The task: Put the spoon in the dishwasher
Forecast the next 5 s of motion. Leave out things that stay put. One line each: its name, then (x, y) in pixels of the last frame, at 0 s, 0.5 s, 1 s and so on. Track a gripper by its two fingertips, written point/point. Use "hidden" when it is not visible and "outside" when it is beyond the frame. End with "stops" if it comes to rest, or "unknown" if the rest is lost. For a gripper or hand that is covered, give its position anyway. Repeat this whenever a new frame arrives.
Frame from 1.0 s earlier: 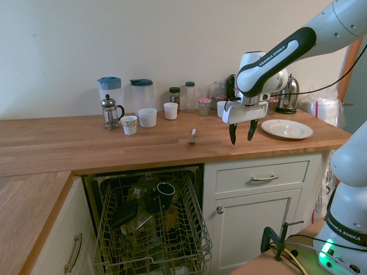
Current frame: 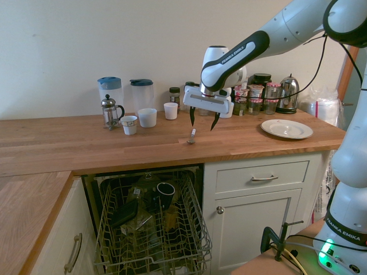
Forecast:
metal spoon with white handle: (192, 136) (192, 136) (192, 136) (192, 136) (192, 136) (192, 136) (192, 136) (189, 118) (181, 131) (177, 162) (176, 202)
robot gripper: (193, 126)/(211, 131) (189, 129)/(206, 134) (185, 133)/(202, 137) (183, 136)/(198, 139) (185, 137)/(195, 140) (187, 138)/(192, 139) (189, 138)/(192, 139) (187, 121)/(189, 121) (180, 134)/(183, 134) (176, 167)/(179, 167) (174, 205)/(178, 205)

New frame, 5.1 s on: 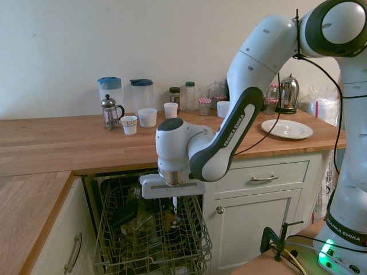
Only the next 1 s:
metal spoon with white handle: (175, 212) (181, 228) (182, 234)
robot gripper: (174, 215)/(178, 214) (179, 230)/(183, 230) (179, 236)/(184, 235)

